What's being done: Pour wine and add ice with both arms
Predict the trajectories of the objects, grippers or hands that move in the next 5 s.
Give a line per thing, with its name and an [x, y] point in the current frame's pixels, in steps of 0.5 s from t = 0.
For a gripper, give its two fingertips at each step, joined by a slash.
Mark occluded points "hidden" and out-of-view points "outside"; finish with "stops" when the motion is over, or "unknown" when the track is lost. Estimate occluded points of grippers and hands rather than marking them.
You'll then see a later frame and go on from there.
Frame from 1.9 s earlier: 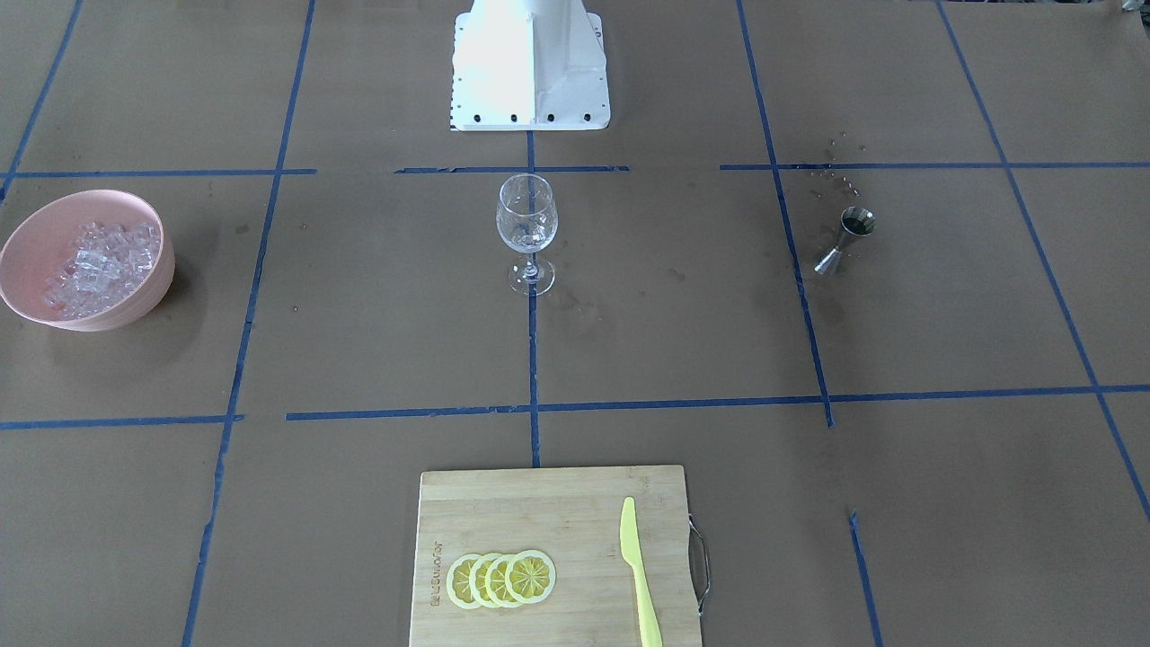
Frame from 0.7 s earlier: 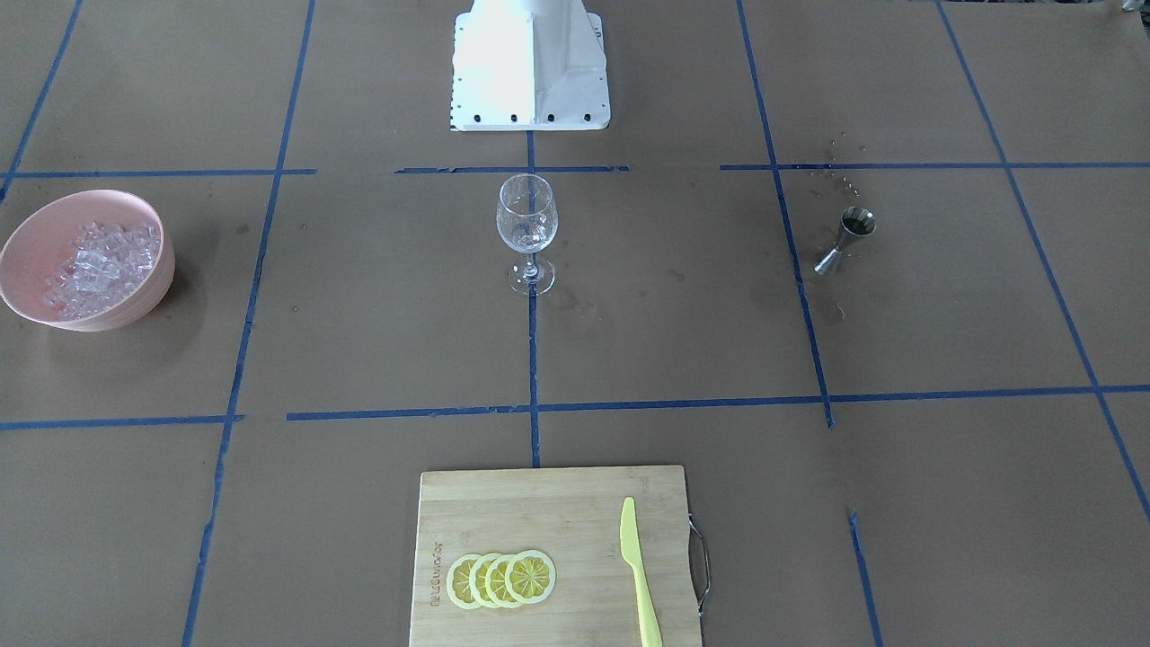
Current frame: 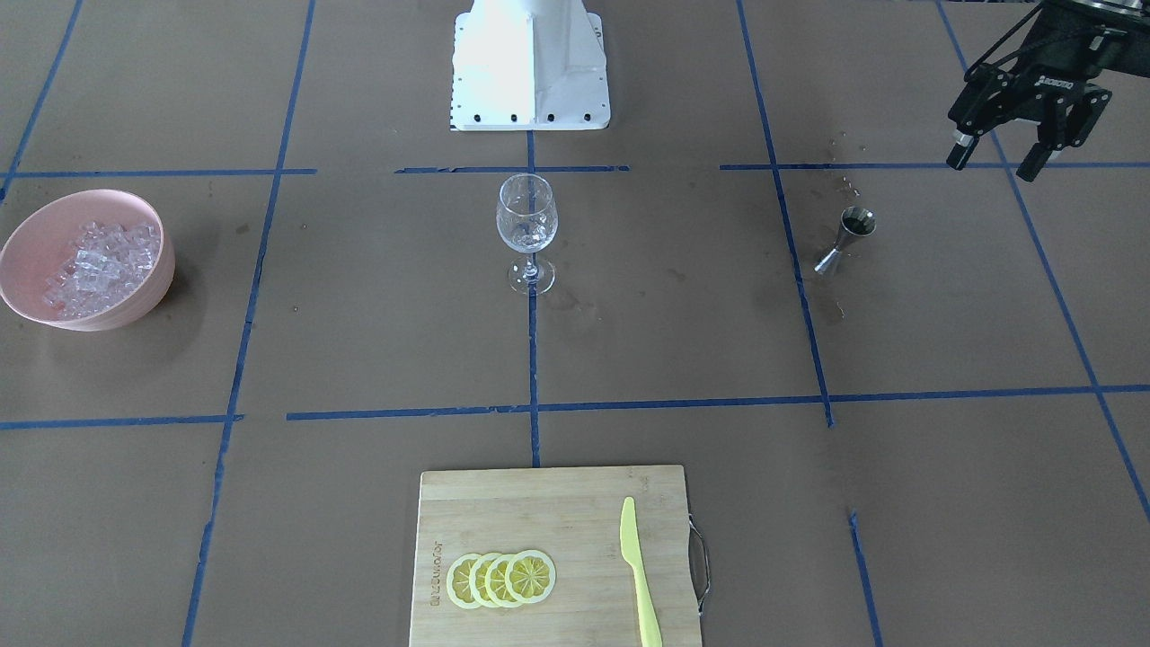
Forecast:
robot's left gripper: [1023, 178]/[957, 168] [947, 179]/[889, 173] [900, 180]/[844, 179] [886, 199]/[831, 201] [886, 220]/[831, 223] [868, 241]/[815, 245] [866, 251]/[824, 255] [861, 253]/[828, 256] [854, 255]/[839, 257] [853, 250]/[841, 250] [855, 238]/[841, 238]

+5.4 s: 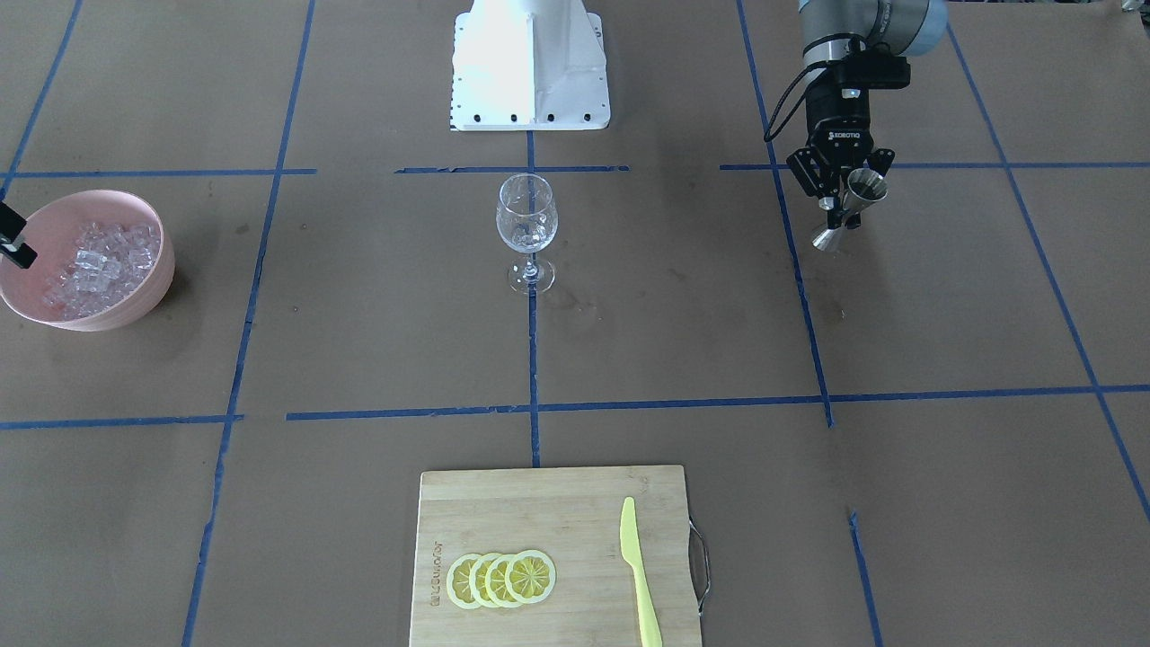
steel jigger: [850, 205] [805, 195] [761, 185] [701, 179] [638, 175] [604, 174] [591, 177] [579, 180] stops
robot's left gripper: [854, 228]/[838, 229] [861, 224]/[843, 224] [781, 213]/[763, 212] [668, 196]/[649, 194] [627, 196]/[609, 194] [608, 198]/[591, 196] [591, 198]/[576, 198] [585, 202]/[573, 204] [584, 202]/[575, 205] [592, 201]/[585, 206] [596, 198]/[592, 205]
robot's right gripper: [29, 264]/outside [68, 250]/[4, 248] [79, 238]/[18, 235] [87, 241]/[25, 236] [103, 244]/[41, 239] [111, 246]/[48, 240] stops

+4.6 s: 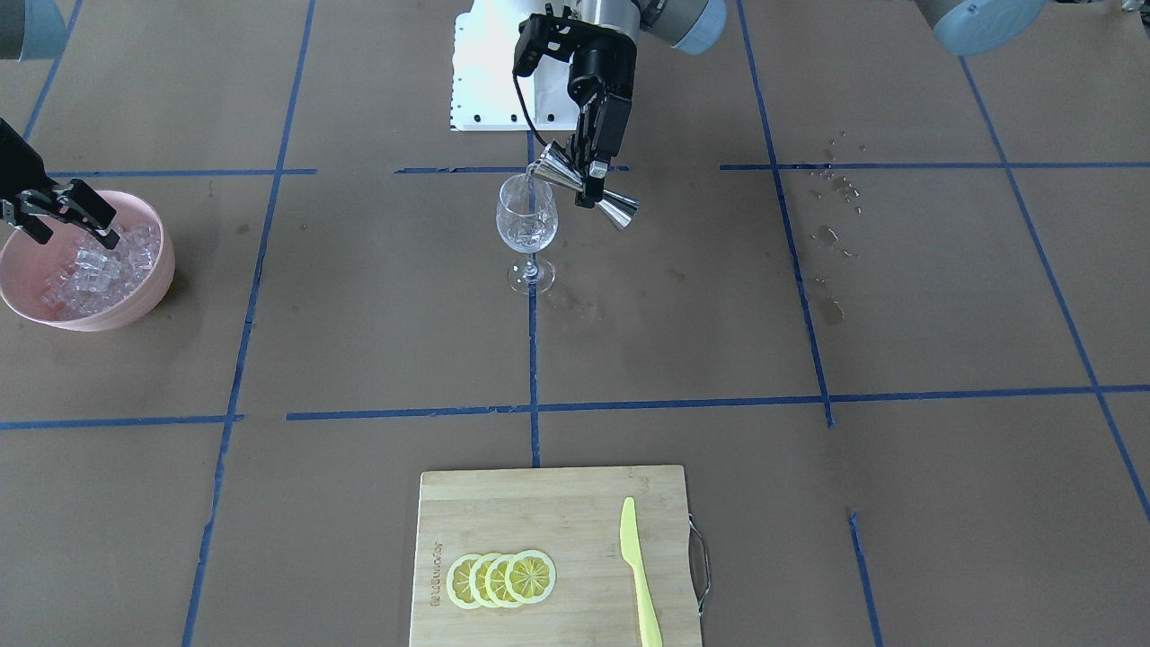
steel jigger: [584, 183] [582, 182] [581, 180] [583, 178] [587, 176] [599, 177] [630, 185] [661, 193] [691, 199] [730, 205] [772, 209]
robot's left gripper: [593, 201]/[586, 207] [596, 198]/[593, 205] [590, 196]/[588, 203] [587, 195]/[586, 202] [590, 190]/[588, 198] [602, 188]/[598, 195] [634, 196]/[628, 203] [668, 206]/[661, 214] [704, 214]/[696, 222] [731, 220]/[722, 227] [778, 223]/[767, 230]
robot's right gripper: [114, 246]/[52, 241] [115, 246]/[53, 241] [115, 246]/[53, 241] [115, 246]/[53, 242] [115, 249]/[53, 244] [113, 252]/[51, 247] [114, 254]/[52, 248] [113, 258]/[55, 252] [111, 261]/[72, 257] stops

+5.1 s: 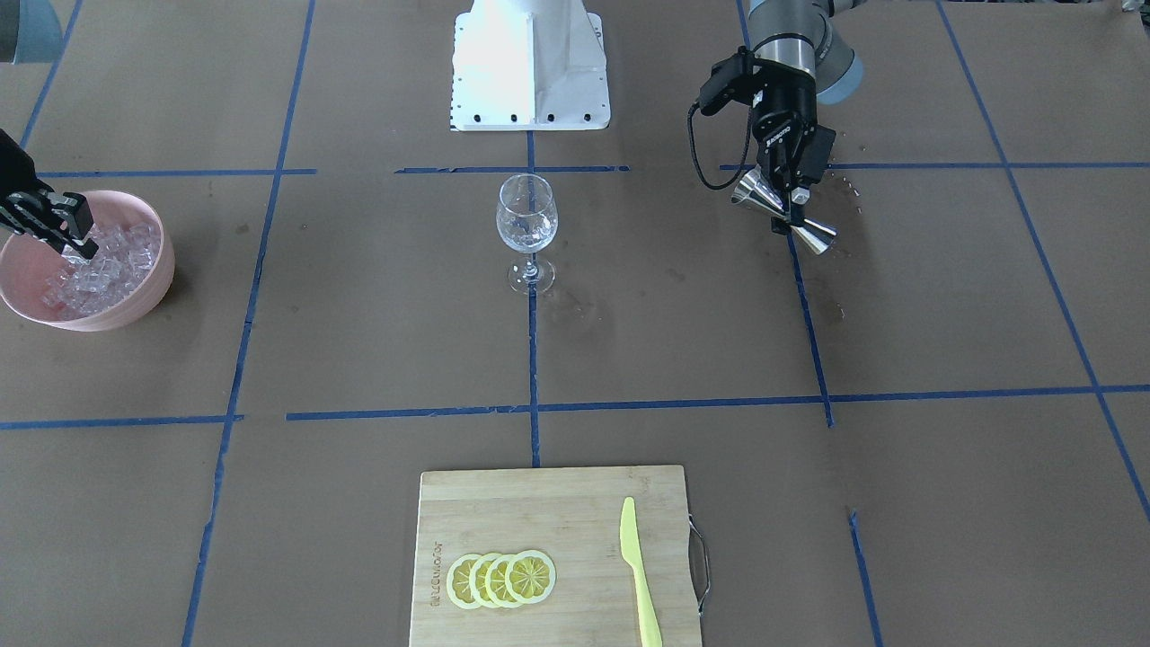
steel jigger: [782, 210] [807, 226] [831, 241] [839, 251] [839, 256] [839, 260] stops
clear ice cube: [79, 253] [76, 249] [73, 244] [69, 236] [73, 229] [78, 223] [88, 219] [123, 216] [190, 214] [257, 211] [347, 202]
robot's left gripper: [793, 225]/[782, 232] [834, 238]/[818, 242] [840, 262]/[823, 262] [844, 273]/[828, 273] [849, 279]/[834, 280] [844, 283]/[829, 283] [845, 282]/[823, 282] [867, 272]/[811, 270] [854, 255]/[795, 247] [839, 235]/[781, 226] [847, 201]/[789, 192]
robot's right gripper: [94, 255]/[76, 254] [92, 247]/[74, 246] [91, 248]/[72, 248] [86, 239]/[67, 239] [91, 227]/[72, 228] [97, 223]/[77, 226] [100, 219]/[81, 222] [132, 217]/[114, 220] [180, 213]/[162, 218] [271, 211]/[252, 218] [403, 193]/[383, 200]

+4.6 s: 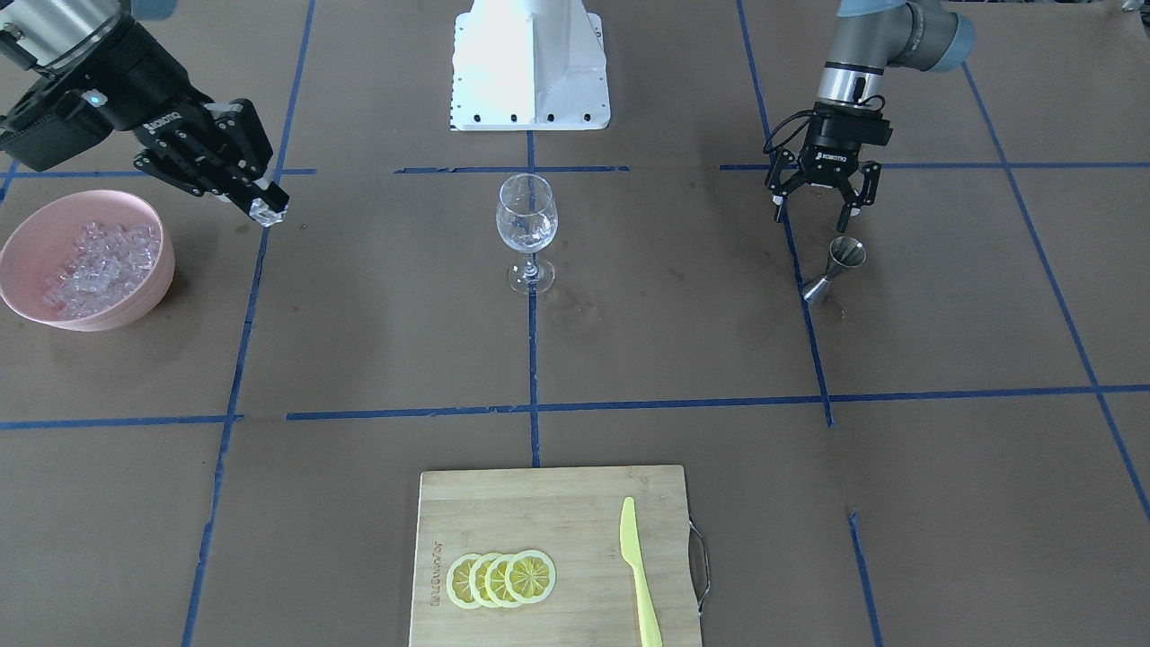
clear ice cube: [266, 210] [359, 200] [452, 190] [505, 197] [520, 220] [526, 230] stops
robot's left gripper: [838, 231]/[780, 222] [849, 198]/[791, 190] [871, 178]/[810, 171] [888, 172]/[822, 164] [911, 173]/[841, 166] [970, 183]/[888, 178] [1077, 233]/[985, 223] outside/[1111, 265] outside outside outside
robot's right gripper: [287, 209]/[268, 215] [419, 193]/[399, 200] [494, 188]/[474, 194] [526, 180]/[506, 185] [543, 172]/[506, 183] [540, 167]/[472, 184] [464, 198]/[390, 211] [274, 278]/[191, 290] [72, 300]/outside outside outside

